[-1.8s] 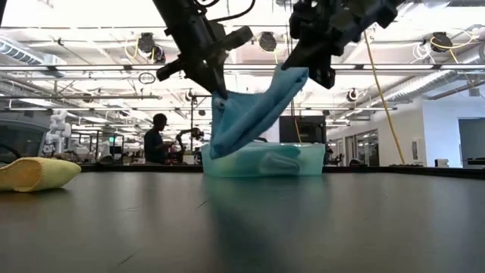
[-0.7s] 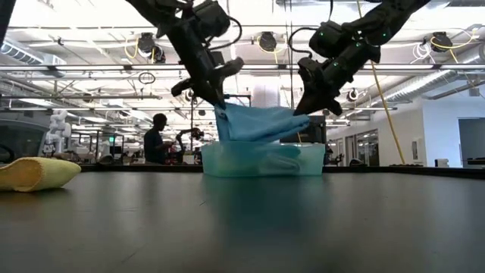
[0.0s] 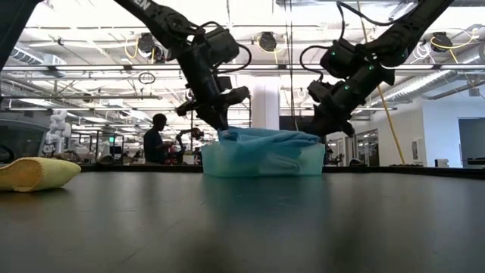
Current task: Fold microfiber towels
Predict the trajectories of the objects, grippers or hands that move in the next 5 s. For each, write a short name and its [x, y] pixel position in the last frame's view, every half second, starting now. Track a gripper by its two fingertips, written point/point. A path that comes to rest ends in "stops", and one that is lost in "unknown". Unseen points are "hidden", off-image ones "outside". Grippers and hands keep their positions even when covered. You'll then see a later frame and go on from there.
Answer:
blue microfiber towel: [264, 143] [256, 148] [255, 151] stops
robot's left gripper: [226, 134]/[228, 133] [219, 134]/[221, 134] [220, 136]/[224, 135] [222, 144]/[227, 144] [213, 147]/[217, 147] [204, 114]/[208, 114] [170, 86]/[175, 86] [56, 65]/[65, 64] outside outside outside
robot's right gripper: [305, 139]/[306, 139] [303, 137]/[308, 141] [285, 118]/[290, 124] [276, 139]/[281, 144] [280, 152]/[285, 156] [279, 150]/[284, 155] [276, 60]/[276, 70] [295, 34]/[294, 46] [299, 40]/[297, 52] stops

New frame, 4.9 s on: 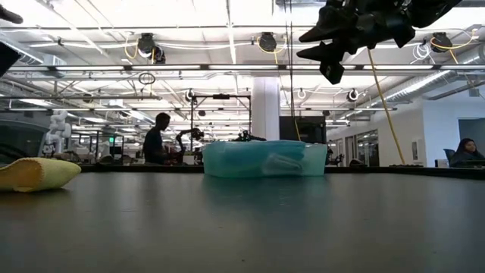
yellow microfiber towel: [35, 174] [35, 174] [35, 174] [35, 174] [35, 174] [35, 174] [36, 174] [39, 160] [47, 134] [66, 123] [88, 116]
robot's left gripper: outside outside outside outside outside outside outside outside outside [99, 36]/[99, 36] [97, 23]/[97, 23]
robot's right gripper: [299, 40]/[297, 53] [299, 40]/[297, 53] [299, 40]/[297, 53] [299, 40]/[297, 53] [299, 40]/[297, 53] [298, 40]/[297, 53] [298, 40]/[297, 53] [298, 40]/[297, 53] [300, 36]/[298, 46] [291, 36]/[291, 38] [252, 69]/[250, 78]

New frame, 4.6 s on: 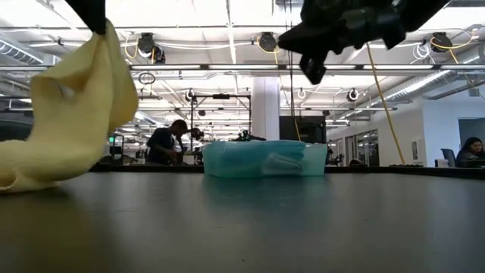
yellow microfiber towel: [71, 121] [93, 115] [129, 115] [148, 115] [150, 113] [153, 112] [173, 105] [233, 91] [261, 86] [262, 84] [265, 88]
robot's left gripper: [101, 36]/[101, 36] [103, 23]/[103, 23] [158, 30]/[158, 30] [172, 23]/[172, 23] [171, 20]/[171, 19] [178, 14]/[178, 14] [180, 15]/[180, 15] [191, 26]/[191, 26] [205, 37]/[205, 37] outside [209, 17]/[209, 17]
robot's right gripper: [280, 39]/[280, 43] [247, 76]/[246, 87] [205, 58]/[205, 71] [214, 97]/[217, 103] [215, 99]/[218, 104] [214, 105]/[218, 110] [220, 90]/[220, 90] [288, 2]/[288, 2] [300, 11]/[300, 11] [308, 14]/[308, 14] [316, 25]/[316, 25]

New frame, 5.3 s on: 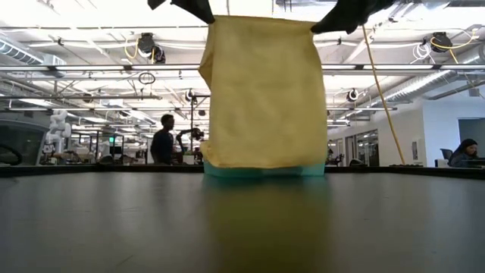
yellow microfiber towel: [265, 93] [263, 103] [282, 110] [286, 92] [267, 92] [265, 98] [296, 113] [333, 133] [347, 171] [350, 178] [350, 178]
robot's left gripper: [208, 26]/[208, 26] [210, 40]/[210, 40] [219, 66]/[219, 66] [209, 15]/[209, 15] [208, 21]/[208, 21] [210, 36]/[210, 36] [216, 72]/[216, 72] [238, 91]/[238, 91] [207, 142]/[215, 135] [251, 131]/[261, 126] [260, 120]/[267, 117]
robot's right gripper: [315, 37]/[315, 37] [321, 46]/[321, 46] [352, 41]/[352, 41] outside [324, 21]/[324, 21] [324, 29]/[324, 29] [370, 52]/[370, 52] [474, 109]/[474, 109] outside [426, 75]/[415, 90] [342, 98]/[342, 98]

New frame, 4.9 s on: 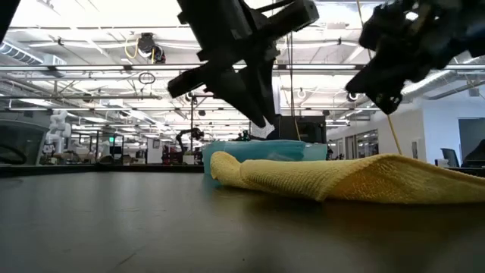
yellow microfiber towel: [350, 178] [350, 178] [350, 178] [350, 178] [351, 178] [351, 178] [351, 178] [339, 180] [327, 181] [314, 183] [314, 183]
robot's left gripper: [263, 127]/[271, 124] [229, 97]/[235, 96] [226, 100]/[232, 99] [229, 106]/[234, 106] [210, 114]/[214, 114] [229, 123]/[235, 121] [237, 157]/[243, 156] [216, 185]/[222, 186] [165, 161]/[169, 163] [104, 153]/[108, 157] [239, 125]/[247, 122]
robot's right gripper: [348, 89]/[348, 89] [335, 158]/[335, 158] [330, 172]/[330, 172] [334, 174]/[334, 174] [345, 180]/[345, 180] stops

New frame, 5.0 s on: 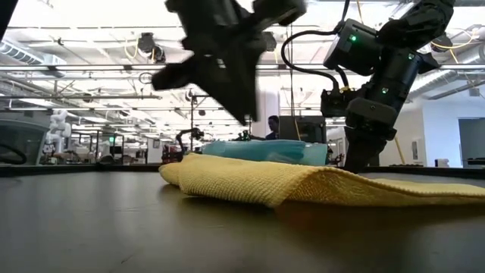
yellow microfiber towel: [314, 183] [310, 186] [306, 188] [314, 190] [326, 192] [337, 193] [344, 193] [349, 193] [349, 193] [331, 192] [305, 191]
robot's left gripper: [239, 125]/[247, 122] [249, 174]/[250, 174] [19, 192]/[20, 192] [174, 125]/[176, 124] [188, 129]/[189, 129] [200, 133]/[202, 133] [217, 135]/[219, 135] [267, 128]/[268, 128] [264, 144]/[265, 144] [239, 186]/[240, 186] [192, 186]/[192, 186]
robot's right gripper: [347, 180]/[347, 180] [348, 181]/[348, 181] [347, 181]/[347, 181] [319, 164]/[319, 164] [394, 202]/[394, 202] [479, 203]/[479, 203] [402, 138]/[402, 138] [395, 153]/[395, 153] [370, 146]/[370, 146] [365, 142]/[365, 142] [370, 146]/[370, 146]

